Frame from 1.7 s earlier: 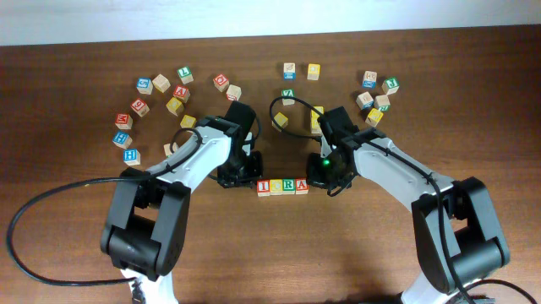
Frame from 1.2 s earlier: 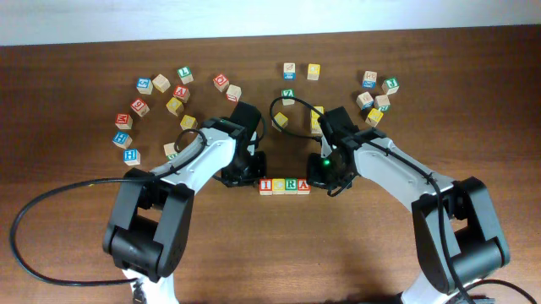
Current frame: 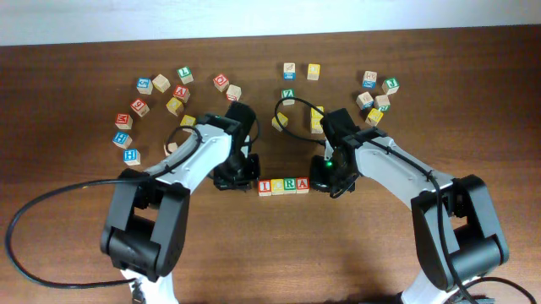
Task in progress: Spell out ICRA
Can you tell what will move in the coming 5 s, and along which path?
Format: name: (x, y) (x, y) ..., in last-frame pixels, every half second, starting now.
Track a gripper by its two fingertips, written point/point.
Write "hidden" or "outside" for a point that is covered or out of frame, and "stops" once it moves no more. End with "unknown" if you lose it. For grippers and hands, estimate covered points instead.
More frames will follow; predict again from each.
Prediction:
robot's left gripper: (248, 189)/(248, 189) (257, 189)/(257, 189) (240, 190)/(254, 187) (221, 190)/(245, 185) (238, 187)/(246, 186) (249, 187)/(249, 187) (252, 186)/(252, 186) (250, 185)/(250, 185) (212, 169)/(215, 168) (182, 203)/(228, 197) (147, 232)/(197, 217)
robot's right gripper: (316, 188)/(316, 188) (313, 188)/(313, 188) (315, 187)/(318, 188) (321, 183)/(324, 184) (316, 184)/(318, 184) (314, 185)/(314, 185) (313, 184)/(313, 184) (311, 181)/(313, 182) (344, 180)/(356, 183) (368, 221)/(411, 224) (374, 219)/(420, 224)

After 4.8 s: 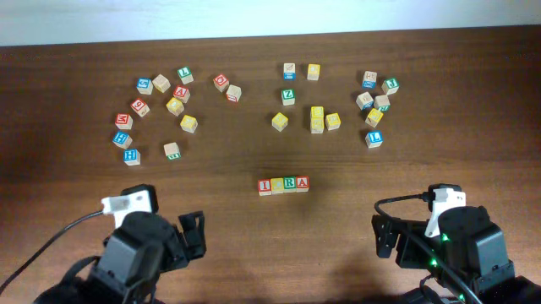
robot's left gripper: (150, 232)/(200, 218) (147, 232)/(197, 217) (147, 232)/(196, 217) (146, 232)/(196, 217) (146, 232)/(196, 217) (146, 232)/(196, 217) (140, 245)/(191, 230) (162, 209)/(208, 217) (161, 198)/(207, 212) (161, 181)/(209, 195) (147, 193)/(191, 194)
robot's right gripper: (374, 220)/(420, 224) (375, 219)/(421, 223) (377, 181)/(422, 177) (374, 179)/(417, 174) (364, 187)/(406, 180) stops

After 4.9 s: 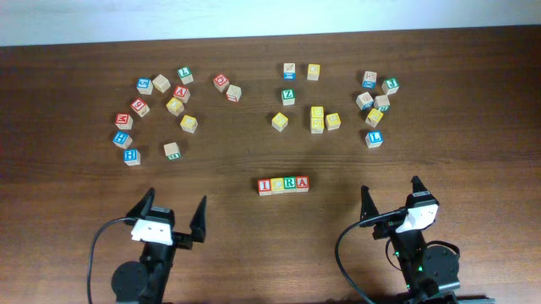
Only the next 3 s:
robot's left gripper: (157, 190)/(202, 198) (136, 195)/(181, 192) stops
robot's right gripper: (364, 187)/(406, 180) (364, 187)/(406, 180) (364, 187)/(406, 180) (375, 184)/(418, 180) stops

